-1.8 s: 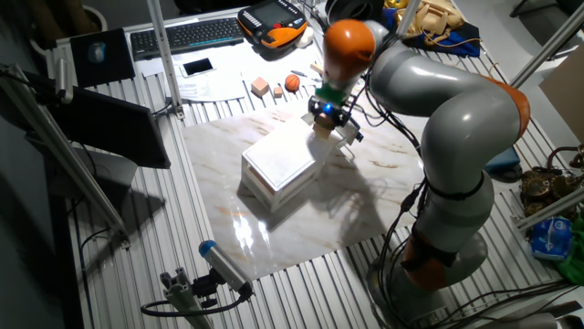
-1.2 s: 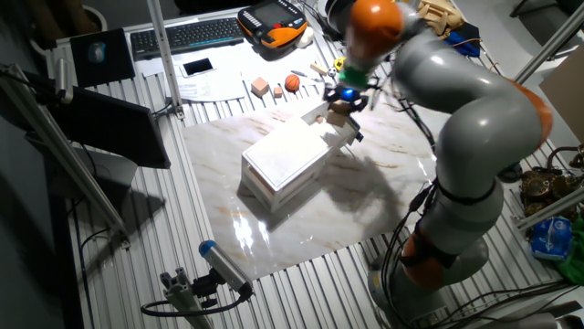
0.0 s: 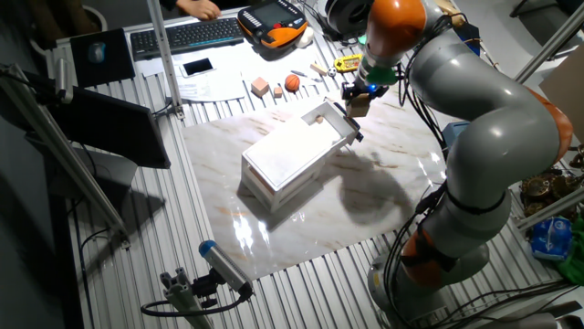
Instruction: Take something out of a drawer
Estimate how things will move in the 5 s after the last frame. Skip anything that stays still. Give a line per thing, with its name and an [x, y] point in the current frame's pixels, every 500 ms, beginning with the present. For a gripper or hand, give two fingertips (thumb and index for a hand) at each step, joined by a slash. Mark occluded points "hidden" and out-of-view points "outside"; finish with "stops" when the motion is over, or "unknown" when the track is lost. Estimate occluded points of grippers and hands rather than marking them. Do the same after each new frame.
large wooden block: [359, 106] [363, 106] [365, 106] [366, 106] [365, 110] [363, 113] [363, 117] [362, 119] [360, 120] [359, 122] [357, 123]
human hand: [217, 9]/[216, 17] [202, 10]/[199, 18] [191, 13]/[188, 21] [180, 16]/[178, 25] stops
gripper: [347, 104]/[364, 103] [352, 104]/[368, 101] [355, 103]/[369, 98] [356, 106]/[368, 99] [356, 109]/[368, 104] [354, 113]/[366, 108] [353, 116]/[365, 111] [351, 120]/[364, 115] [350, 121]/[362, 117] [349, 122]/[362, 118] [347, 125]/[359, 120]

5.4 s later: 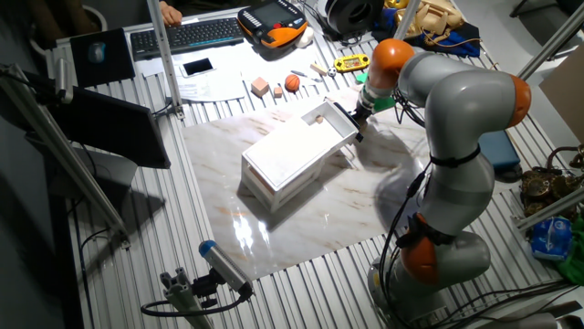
gripper: [347, 125]/[359, 121] [347, 125]/[359, 120] [346, 124]/[362, 119] [348, 120]/[363, 115] [350, 112]/[358, 110] [347, 104]/[347, 104] [336, 106]/[336, 106] [333, 105]/[333, 105] [335, 104]/[335, 104] stops

